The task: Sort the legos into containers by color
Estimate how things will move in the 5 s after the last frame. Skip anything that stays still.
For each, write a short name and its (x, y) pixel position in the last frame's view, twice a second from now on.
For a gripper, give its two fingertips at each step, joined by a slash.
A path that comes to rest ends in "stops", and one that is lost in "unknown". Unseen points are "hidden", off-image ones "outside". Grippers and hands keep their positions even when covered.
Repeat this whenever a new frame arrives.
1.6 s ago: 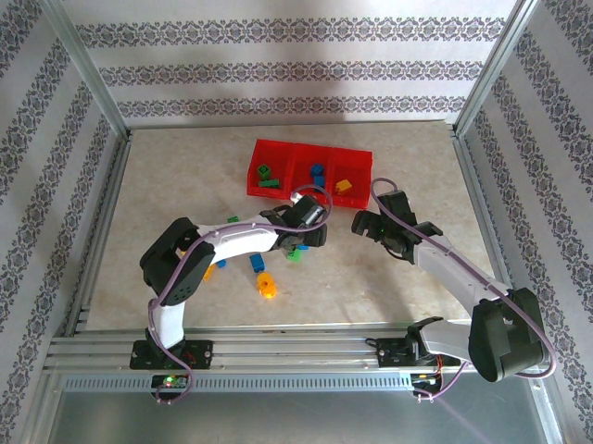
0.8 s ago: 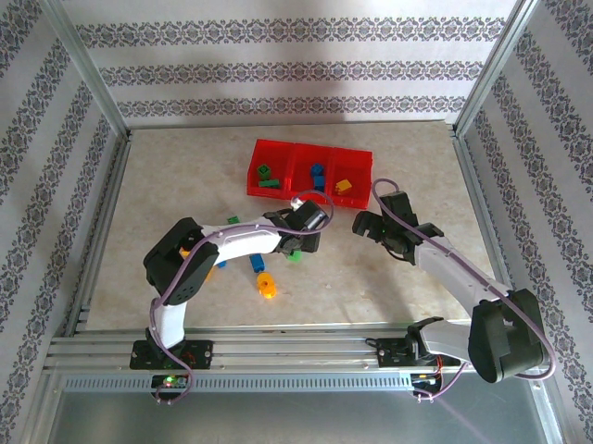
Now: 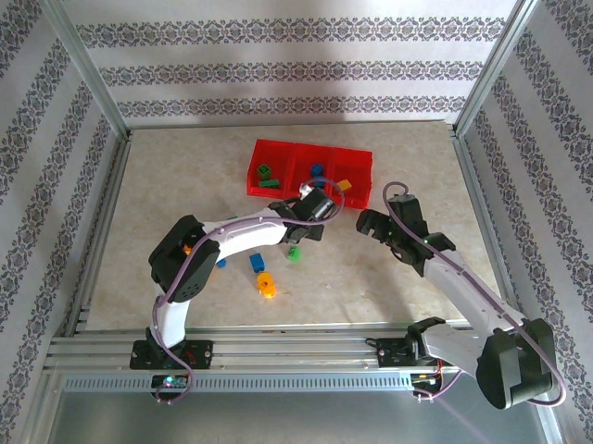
robot's left gripper: (304, 223)/(313, 225) (306, 173)/(316, 175) (302, 172)/(311, 174) (299, 177)/(311, 181) (298, 175)/(313, 180) (271, 175)/(297, 178) (216, 204)/(250, 199) (187, 218)/(219, 206) (173, 223)/(204, 207) (175, 226)/(206, 212) (175, 227)/(205, 212)
robot's right gripper: (365, 220)/(395, 232) (370, 217)/(399, 230) (368, 213)/(396, 227) (368, 212)/(396, 225) (368, 213)/(396, 226) (341, 226)/(368, 231) (298, 249)/(327, 247) (263, 274)/(291, 265) (255, 288)/(278, 278) (257, 291)/(276, 281) (260, 290)/(272, 284)

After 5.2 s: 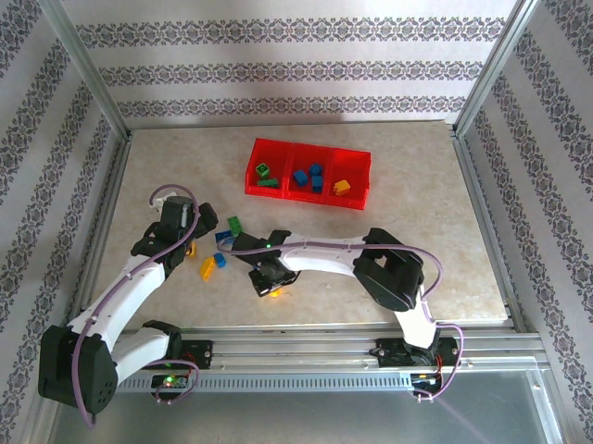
rounded yellow lego brick: (271, 286) hidden hidden (351, 177) (352, 176) (354, 175) hidden (354, 175) stops
robot's left gripper: (175, 227)/(205, 212) (176, 228)/(206, 212) (178, 228)/(208, 212) (177, 227)/(207, 212) (176, 230)/(207, 216) (170, 237)/(201, 223) (168, 250)/(197, 237) (175, 258)/(196, 248) (176, 253)/(191, 246) (181, 250)/(190, 245) (188, 237)/(197, 232)
robot's right gripper: (265, 288)/(277, 282) (300, 228)/(312, 226) (338, 181)/(350, 182) (341, 174)/(352, 175) (338, 173)/(357, 173) (343, 169)/(364, 170) (341, 184)/(373, 187) (348, 186)/(382, 190) (349, 188)/(383, 193) (348, 189)/(382, 193) (351, 194)/(385, 199)

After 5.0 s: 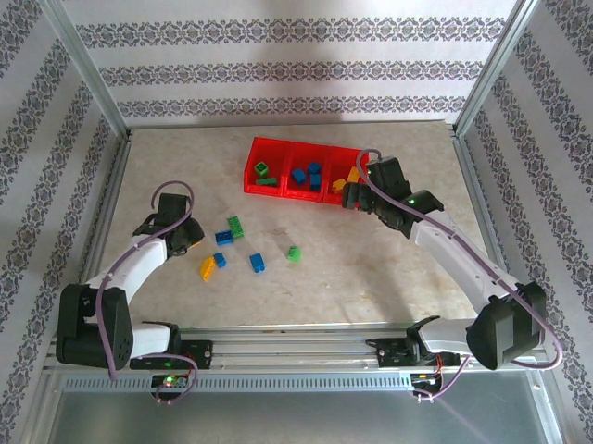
square yellow lego brick: (193, 241) hidden hidden hidden hidden hidden (350, 189) stops
robot's left gripper: (187, 237)/(196, 232) (258, 198)/(267, 196) (319, 170)/(329, 171) (345, 169)/(354, 172) (350, 176)/(359, 179) (348, 173)/(362, 178) (329, 165)/(352, 173) (279, 170)/(312, 174) (210, 198)/(242, 190) (173, 223)/(203, 208) (167, 235)/(197, 219)
robot's right gripper: (351, 194)/(385, 198) (361, 202)/(396, 208) (370, 218)/(404, 226) (375, 218)/(410, 228) (376, 219)/(411, 229) (376, 219)/(411, 229) (376, 219)/(411, 229) (366, 221)/(401, 230) (325, 229)/(359, 230) (273, 247)/(304, 241) (249, 263)/(274, 255)

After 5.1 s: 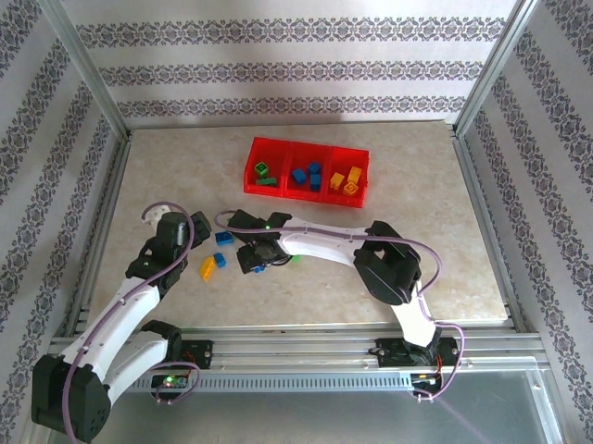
blue lego brick: (257, 263) (257, 263) (257, 263) hidden hidden (304, 172) (307, 171) (307, 171) hidden (307, 171) (307, 171)
robot's left gripper: (167, 235)/(197, 219) (166, 235)/(196, 219) (166, 236)/(196, 219) (166, 236)/(196, 220) (166, 236)/(196, 220) (170, 238)/(200, 222) (173, 236)/(203, 220) (187, 225)/(216, 214) (211, 218)/(235, 212) (226, 222)/(246, 218) (238, 224)/(252, 223)
robot's right gripper: (250, 264)/(272, 257) (250, 266)/(265, 260) (254, 266)/(262, 263) (278, 216)/(287, 214) (298, 174)/(306, 173) (302, 165)/(313, 163) (299, 163)/(316, 160) (296, 163)/(323, 158) (314, 183)/(347, 181) (327, 199)/(361, 201) (329, 202)/(363, 205)

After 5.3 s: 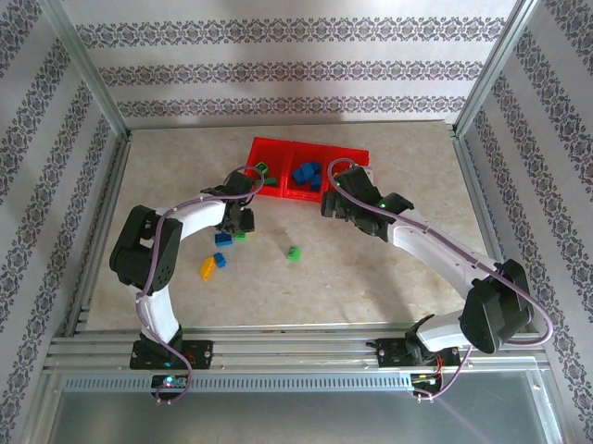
long green lego brick: (238, 231) (238, 231) (249, 208) (259, 185) (269, 167) (273, 169) hidden hidden (273, 169) stops
robot's left gripper: (235, 227)/(248, 226) (236, 228)/(244, 227) (250, 175)/(259, 175) (263, 163)/(271, 163) (266, 159)/(276, 159) (264, 158)/(278, 157) (255, 167)/(280, 168) (262, 204)/(288, 210) (273, 228)/(301, 238) (284, 244)/(303, 252) (285, 249)/(301, 256)
robot's right gripper: (331, 202)/(365, 206) (333, 202)/(367, 206) (339, 200)/(374, 204) (342, 201)/(377, 206) (342, 202)/(377, 207) (342, 202)/(377, 207) (343, 203)/(377, 209) (344, 207)/(378, 214) (349, 211)/(383, 219) (354, 213)/(388, 221) (354, 212)/(388, 221)

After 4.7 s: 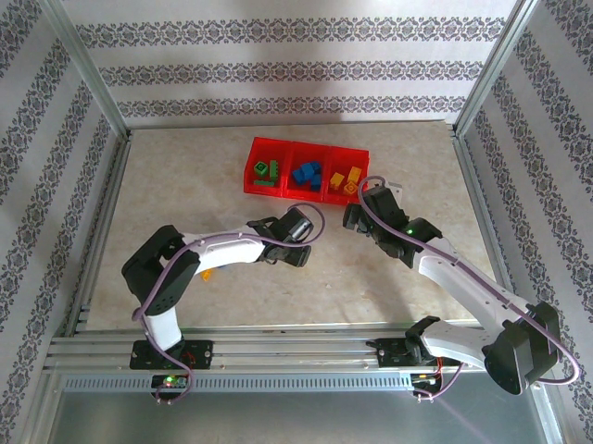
robot's left gripper: (284, 247)/(302, 255) (285, 250)/(298, 256) (287, 252)/(297, 257) (285, 251)/(293, 255) (278, 227)/(286, 230) (264, 166)/(272, 167) (259, 163)/(267, 164) (257, 167)/(268, 168) (255, 168)/(271, 169) (235, 184)/(260, 185) (205, 223)/(237, 221)

